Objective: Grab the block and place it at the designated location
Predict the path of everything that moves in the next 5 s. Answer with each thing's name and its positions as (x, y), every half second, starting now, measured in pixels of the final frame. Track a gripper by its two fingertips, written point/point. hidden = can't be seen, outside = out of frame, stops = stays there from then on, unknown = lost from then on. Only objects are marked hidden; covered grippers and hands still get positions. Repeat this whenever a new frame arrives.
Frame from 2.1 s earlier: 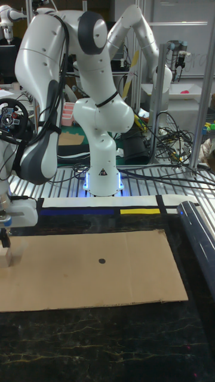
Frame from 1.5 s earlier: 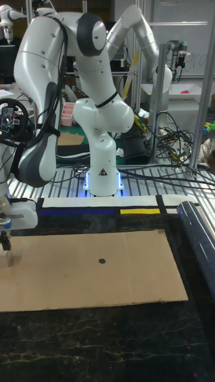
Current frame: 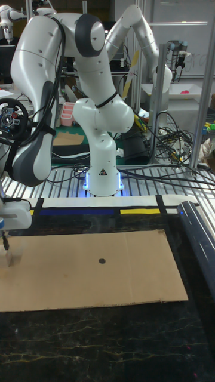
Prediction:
robot gripper: (0, 250)/(7, 250) (0, 251)/(11, 249) (0, 251)/(16, 249) (0, 252)/(17, 250) (0, 253)/(18, 251) (0, 253)/(17, 252) (0, 256)/(16, 254) (0, 259)/(16, 257) (0, 260)/(16, 258) (0, 260)/(17, 258) (0, 260)/(15, 258)

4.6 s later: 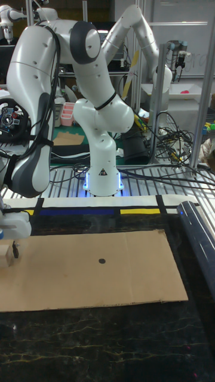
robot gripper: (0, 260)/(17, 258) (0, 260)/(15, 258) (0, 259)/(12, 257) (0, 259)/(11, 257) (0, 260)/(12, 258) (0, 261)/(14, 259) (0, 261)/(15, 259) (0, 261)/(14, 259) (0, 261)/(14, 258) (0, 261)/(12, 258) (0, 260)/(10, 258)

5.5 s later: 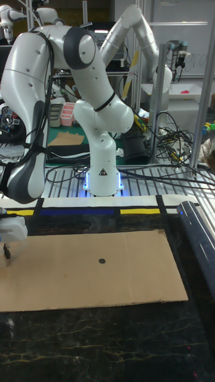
wooden block: (0, 257) (0, 257) (0, 256) (1, 254) (3, 254) (5, 255) (6, 255) (8, 256) (8, 255) (18, 253) (32, 250)
robot gripper: (0, 260)/(8, 258) (0, 260)/(8, 258) (0, 259)/(7, 257) (0, 257)/(8, 255) (0, 257)/(13, 255) (0, 258)/(16, 256) (0, 258)/(17, 256) (0, 259)/(18, 257) (0, 258)/(18, 256) (10, 255)/(29, 254) (23, 253)/(43, 251)

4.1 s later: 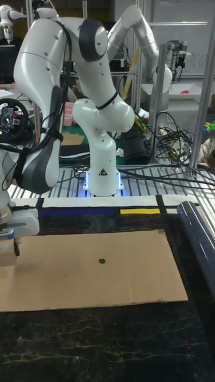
wooden block: (7, 255) (21, 252) (34, 249) (48, 246) (64, 243) (76, 239) (88, 236) (92, 238) (97, 242) (98, 242) (99, 243)
robot gripper: (0, 257)/(18, 256) (13, 255)/(32, 253) (26, 252)/(45, 250) (38, 249)/(59, 248) (54, 246)/(74, 245) (66, 242)/(86, 241) (79, 238)/(98, 238) (82, 241)/(102, 241) (87, 244)/(107, 245) (88, 245)/(108, 245) (89, 246)/(108, 245)

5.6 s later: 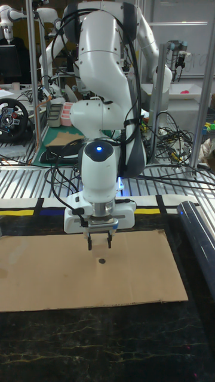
wooden block: (100, 247) (101, 246) (101, 246) (101, 247) (101, 247) (101, 249) (101, 251) (101, 253) (102, 254) (102, 256) (101, 257)
robot gripper: (90, 250)/(110, 248) (91, 249)/(111, 247) (91, 250)/(111, 248) (91, 250)/(111, 248) (91, 251)/(111, 249) (91, 252)/(111, 250) (91, 255)/(111, 252) (91, 256)/(112, 254) (92, 257)/(112, 256) (92, 258)/(112, 257) (91, 259)/(111, 258)

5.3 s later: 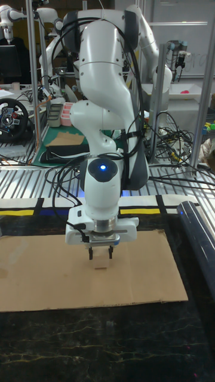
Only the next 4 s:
robot gripper: (91, 259)/(111, 258) (91, 259)/(111, 258) (91, 259)/(111, 259) (91, 259)/(111, 259) (91, 259)/(111, 259) (91, 259)/(111, 259) (90, 259)/(112, 259) (88, 258)/(113, 258) (86, 257)/(114, 256)

